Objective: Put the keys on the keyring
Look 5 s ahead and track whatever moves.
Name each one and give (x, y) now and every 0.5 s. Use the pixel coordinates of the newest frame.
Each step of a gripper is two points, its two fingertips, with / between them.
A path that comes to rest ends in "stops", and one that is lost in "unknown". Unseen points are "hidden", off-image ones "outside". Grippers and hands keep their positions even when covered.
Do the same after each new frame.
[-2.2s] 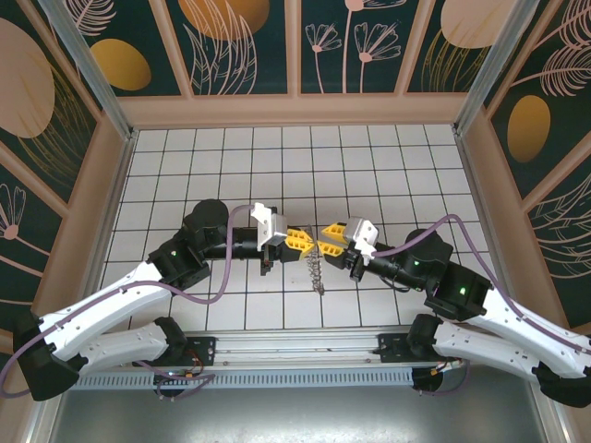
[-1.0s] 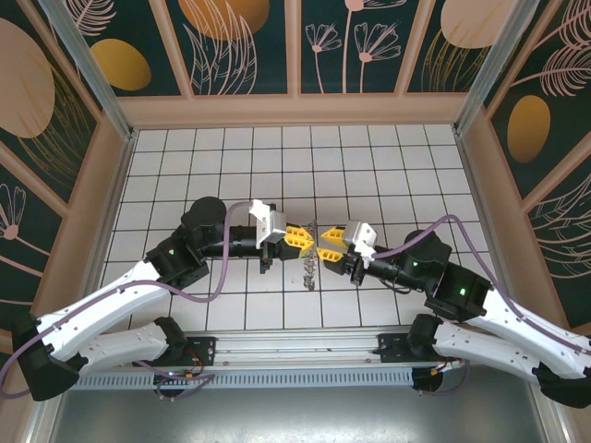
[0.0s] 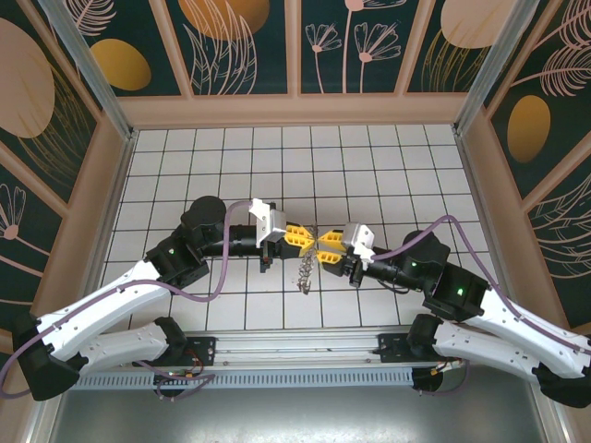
robot's right gripper: (315, 252)/(318, 242) (315, 248)/(318, 239) (316, 248)/(320, 237) (321, 244)/(327, 232) (324, 242)/(329, 231) (317, 244)/(320, 236) (315, 239)/(315, 239) (312, 236)/(312, 236) (317, 242)/(322, 230) (318, 252)/(322, 240) (317, 252)/(320, 242)

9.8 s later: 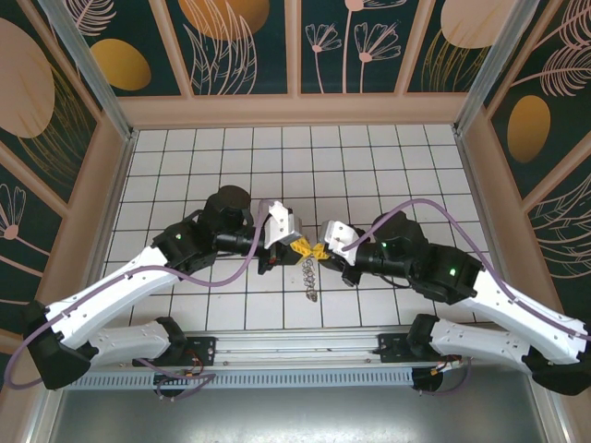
metal disc with small keyrings: (308, 268) (314, 266) (312, 267) (308, 269) (307, 271) (306, 270) (305, 269) (305, 267) (306, 266) (310, 261) (315, 255)
robot's left gripper: (311, 252)/(311, 252) (316, 248)/(316, 248) (314, 251)/(314, 251) (311, 249)/(311, 249) (311, 252)/(311, 252) (312, 252)/(312, 252) (313, 251)/(313, 251) (315, 250)/(315, 250) (316, 250)/(316, 250) (317, 248)/(317, 248) (318, 237)/(317, 247)
robot's right gripper: (314, 252)/(314, 252) (318, 251)/(319, 247) (319, 248)/(326, 230) (327, 256)/(332, 239) (323, 261)/(326, 248) (312, 261)/(314, 249) (311, 259)/(312, 252) (313, 258)/(314, 251) (314, 255)/(315, 250) (316, 249)/(316, 249) (317, 240)/(317, 240)

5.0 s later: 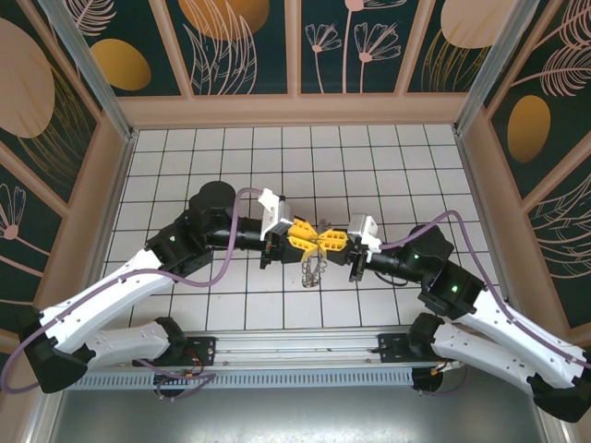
metal disc with small keyrings: (315, 255) (313, 264) (302, 288) (302, 288) (302, 288) (302, 288) (302, 288) (301, 292) (300, 298) (296, 286) (290, 275)
robot's left gripper: (318, 238)/(317, 247) (312, 232)/(313, 238) (311, 235)/(311, 235) (285, 244)/(288, 246) (265, 268)/(271, 270) (267, 276)/(273, 277) (273, 279)/(278, 280) (276, 280)/(279, 281) (278, 282)/(278, 282) (285, 260)/(285, 260) (292, 256)/(292, 256)
robot's right gripper: (317, 240)/(317, 240) (319, 239)/(319, 239) (325, 234)/(325, 233) (320, 240)/(333, 227) (312, 256)/(327, 245) (313, 256)/(329, 244) (320, 252)/(337, 241) (323, 248)/(339, 237) (324, 245)/(340, 233) stops

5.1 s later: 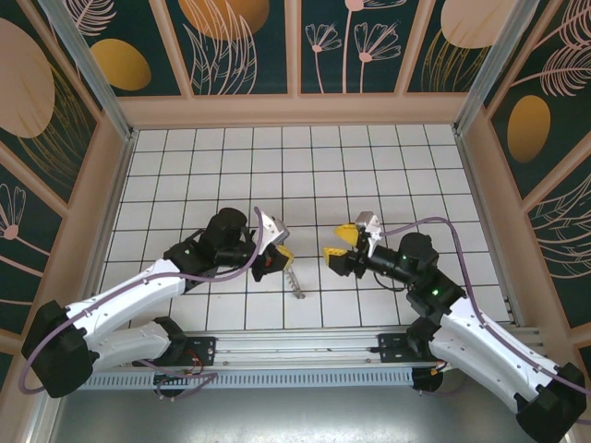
metal disc with small keyrings: (289, 273) (292, 270) (294, 285) (294, 279) (294, 273) (298, 274) (304, 274) (305, 270) (304, 264) (304, 259) (307, 258)
robot's left gripper: (292, 257)/(292, 257) (297, 257)/(297, 257) (299, 258)/(299, 258) (298, 258)/(298, 258) (298, 258)/(298, 258) (296, 247)/(297, 257) (295, 244)/(296, 255) (301, 245)/(301, 256) (310, 245)/(309, 255) (315, 247)/(315, 247) (313, 236)/(313, 236)
robot's right gripper: (323, 249)/(334, 232) (305, 270)/(311, 252) (302, 269)/(306, 253) (298, 266)/(301, 255) (295, 263)/(295, 263) (299, 263)/(299, 263) (312, 257)/(312, 257) (316, 250)/(316, 250) (315, 249)/(315, 249) (317, 248)/(317, 248) (315, 246)/(319, 235)

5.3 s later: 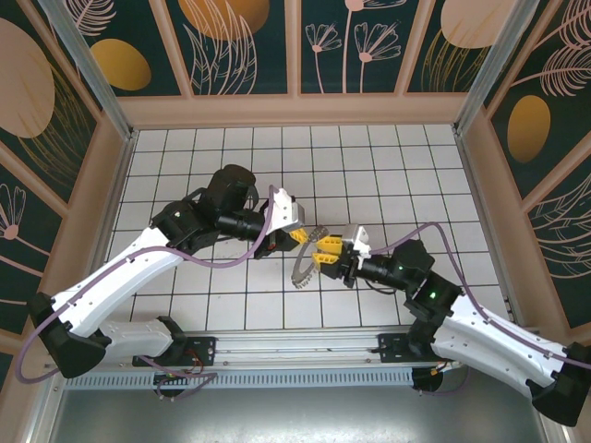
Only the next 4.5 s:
metal disc with small keyrings: (309, 257) (307, 261) (304, 264) (306, 264) (308, 267) (310, 269) (305, 269) (302, 264) (307, 258) (312, 261)
robot's left gripper: (306, 239)/(306, 239) (302, 245)/(302, 245) (304, 248)/(304, 248) (304, 245)/(304, 254) (309, 248)/(309, 253) (311, 247)/(311, 252) (315, 246)/(315, 251) (315, 246)/(315, 246) (311, 240)/(311, 240) (307, 244)/(307, 244)

